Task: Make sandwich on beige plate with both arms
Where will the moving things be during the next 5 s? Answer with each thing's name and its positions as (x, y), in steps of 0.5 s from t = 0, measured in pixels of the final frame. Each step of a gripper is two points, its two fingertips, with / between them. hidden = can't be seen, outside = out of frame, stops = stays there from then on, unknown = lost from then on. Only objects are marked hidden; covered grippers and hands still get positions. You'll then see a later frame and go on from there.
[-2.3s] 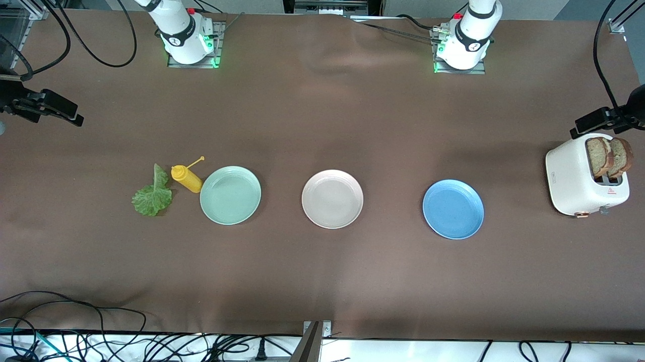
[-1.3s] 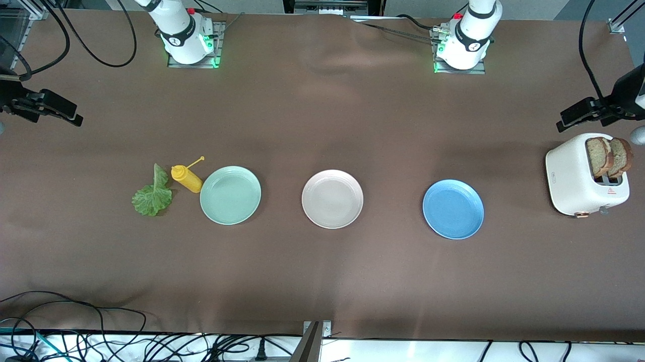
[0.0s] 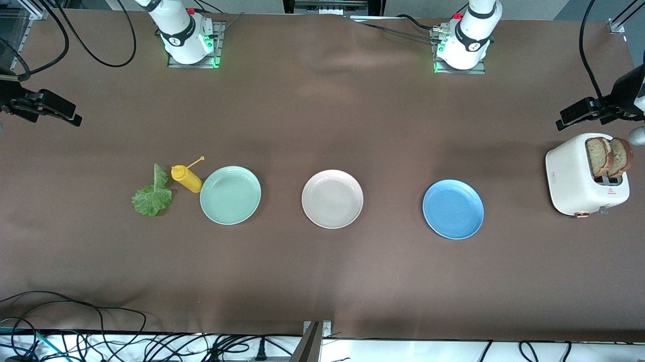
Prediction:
robot's left gripper: (559, 126)/(599, 120) (554, 125)/(594, 121) (552, 125)/(593, 121) (552, 125)/(592, 121) (551, 125)/(592, 121) (551, 126)/(591, 121) (552, 126)/(592, 121) (563, 129)/(601, 124) (577, 146)/(610, 143) (577, 146)/(609, 147) (587, 150)/(618, 154)

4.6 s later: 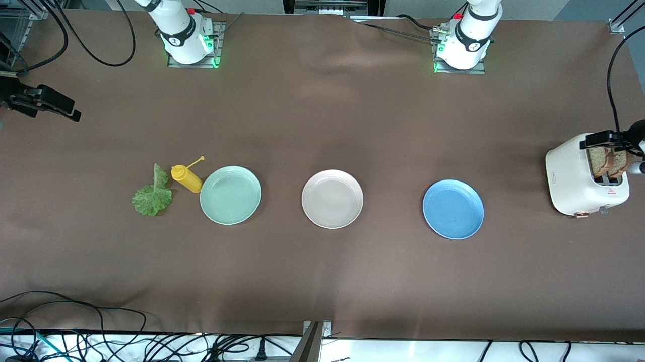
slice of bread: (600, 158) (600, 158) (600, 158) (598, 158) (603, 154) (565, 156) (527, 158) (477, 174) (428, 190) (387, 200) (361, 198)
robot's left gripper: (582, 146)/(614, 148) (588, 152)/(618, 156) (586, 154)/(611, 158) (595, 156)/(601, 157) (608, 151)/(612, 152) (594, 147)/(597, 147) (541, 153)/(543, 154) (493, 171)/(495, 171) (435, 191)/(436, 191) (398, 200)/(399, 200) (374, 197)/(375, 197)

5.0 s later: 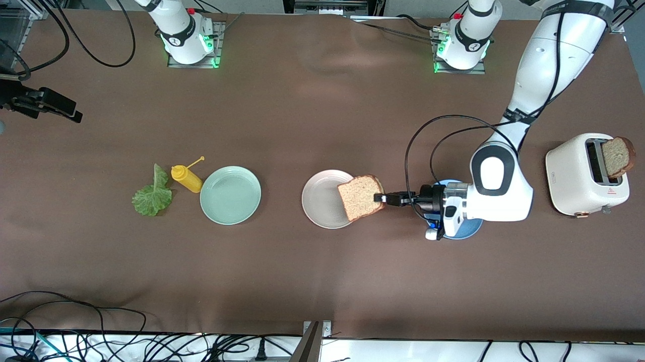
slice of bread: (361, 198) (348, 197) (337, 196) (334, 196) (334, 198) stops
robot's left gripper: (374, 197)/(375, 197) (355, 197)/(356, 197) (348, 197)/(349, 197) (346, 196)/(347, 195) (345, 199)/(349, 197) (350, 206)/(358, 201) (366, 201)/(380, 196) (423, 182)/(441, 180) (461, 167)/(490, 168) (486, 148)/(519, 148) (504, 130)/(542, 129)
robot's right gripper: (39, 115)/(79, 119) (39, 115)/(79, 119) (39, 115)/(79, 119) (39, 115)/(79, 119) (40, 115)/(79, 119) (40, 116)/(79, 120) (42, 117)/(81, 122) (61, 148)/(94, 154) (101, 179)/(128, 181) (138, 179)/(163, 178) (150, 180)/(161, 179)

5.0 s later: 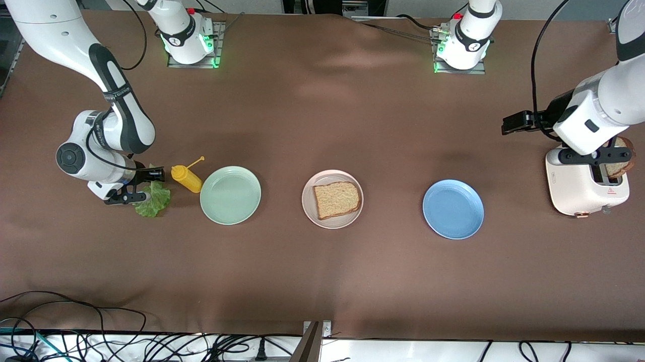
green lettuce leaf: (153, 195) (145, 196) (109, 185) (145, 178) (192, 175) (258, 178) (311, 186) (325, 195) (331, 197) stops
robot's left gripper: (504, 130)/(542, 129) (523, 123)/(562, 120) (536, 125)/(575, 120) (536, 125)/(574, 120) (538, 124)/(576, 119) (539, 109)/(580, 105) (529, 107)/(570, 103) (527, 103)/(568, 98) (528, 100)/(569, 95) (529, 101)/(571, 97) (537, 103)/(577, 98)
robot's right gripper: (150, 180)/(161, 179) (148, 180)/(149, 180) (113, 164)/(115, 164) (139, 156)/(141, 156) (201, 155)/(203, 155) (277, 163)/(278, 163) (326, 173)/(327, 173) (337, 186)/(339, 187) (329, 179)/(344, 186) (296, 168)/(322, 181) (218, 182)/(247, 196)

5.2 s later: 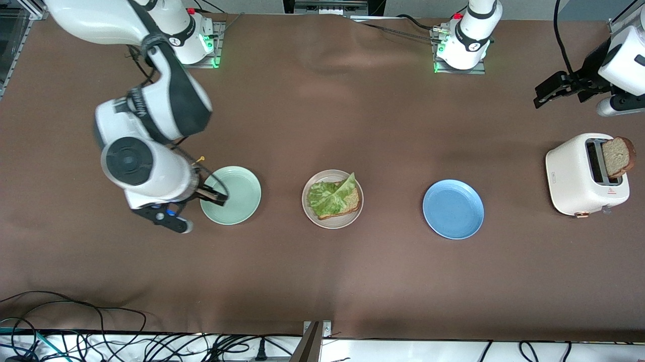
robot's right gripper: (185, 184)/(216, 198) (113, 181)/(149, 186) (113, 169)/(150, 173) (127, 170)/(161, 161) (110, 173)/(128, 148) (126, 181)/(129, 152) (164, 188)/(162, 161) (177, 186)/(177, 160) (189, 188)/(190, 162) (192, 182)/(193, 173) (181, 180)/(181, 176)

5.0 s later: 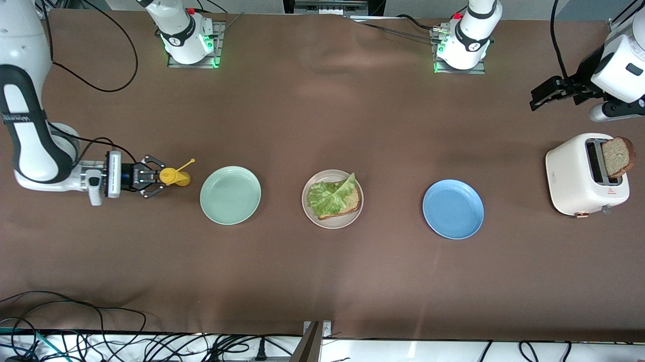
yellow mustard bottle: (175, 177) (172, 176) (217, 176) (242, 169) (251, 171) (258, 173) (259, 172) (260, 171) (242, 170) (220, 168) (207, 167)
robot's right gripper: (181, 180)/(181, 176) (177, 178)/(177, 177) (212, 175)/(212, 174) (251, 171)/(251, 169) (259, 176)/(259, 175) (268, 182)/(268, 182) (279, 181)/(279, 180) (271, 177)/(271, 176) (256, 174)/(257, 173) (233, 173)/(233, 172) (195, 164)/(195, 163)

